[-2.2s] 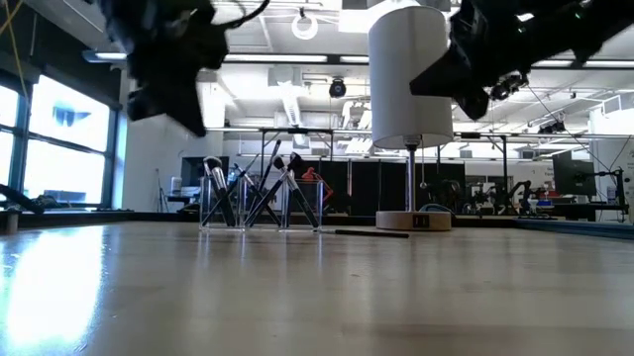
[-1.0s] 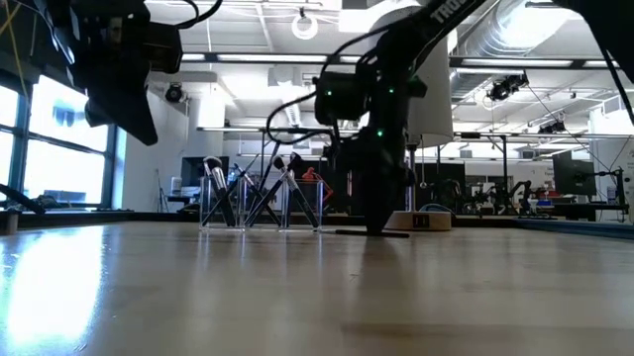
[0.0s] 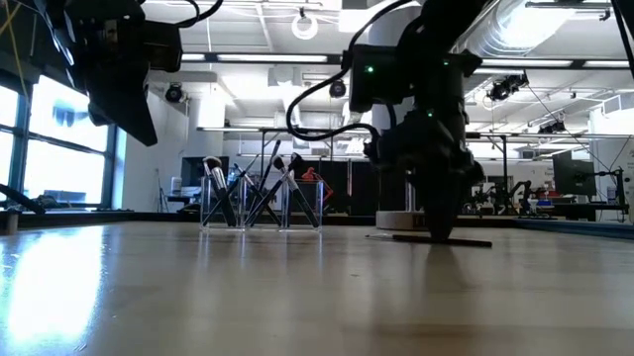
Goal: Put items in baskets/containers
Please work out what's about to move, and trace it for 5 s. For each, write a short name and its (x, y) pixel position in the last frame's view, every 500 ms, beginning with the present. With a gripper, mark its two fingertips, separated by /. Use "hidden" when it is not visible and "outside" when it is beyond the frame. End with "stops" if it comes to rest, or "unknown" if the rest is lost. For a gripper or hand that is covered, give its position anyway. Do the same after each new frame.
thin black makeup brush: (431, 240) (431, 240) (431, 240) (431, 240) (431, 240) (417, 221) (403, 202) (389, 183) (346, 179) (302, 176) (297, 192)
robot's right gripper: (445, 244)/(446, 244) (438, 233)/(445, 234) (363, 192)/(371, 197) (345, 207)/(354, 211) (373, 225)/(381, 226) (374, 243)/(381, 243) (374, 239)/(374, 239) (351, 153)/(351, 153) (302, 76)/(302, 76) (291, 135)/(291, 135) (301, 124)/(305, 127)

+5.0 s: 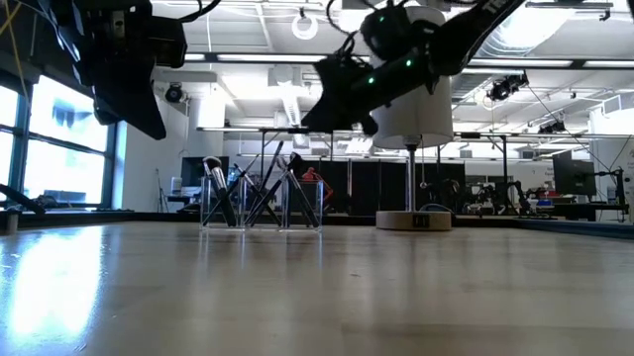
robot's left gripper: (164, 135)/(164, 135) (197, 120)/(197, 120) (242, 92)/(242, 92) (204, 57)/(204, 57) (169, 75)/(169, 75) (134, 59)/(134, 59) (140, 73)/(140, 73) (155, 86)/(155, 86) stops
robot's right gripper: (301, 124)/(305, 127) (348, 80)/(350, 82) (374, 91)/(374, 91) (390, 111)/(390, 111) (387, 111)/(387, 111) (386, 110)/(386, 110) (385, 107)/(385, 107) (399, 121)/(399, 121) (496, 140)/(496, 140) (534, 142)/(534, 142) (532, 117)/(532, 117)

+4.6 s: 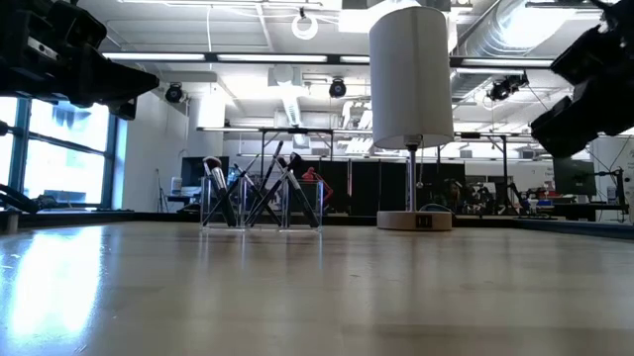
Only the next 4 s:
robot's right gripper: (537, 137)/(537, 137) (531, 117)/(531, 117) (536, 124)/(536, 125) (534, 119)/(533, 119) stops

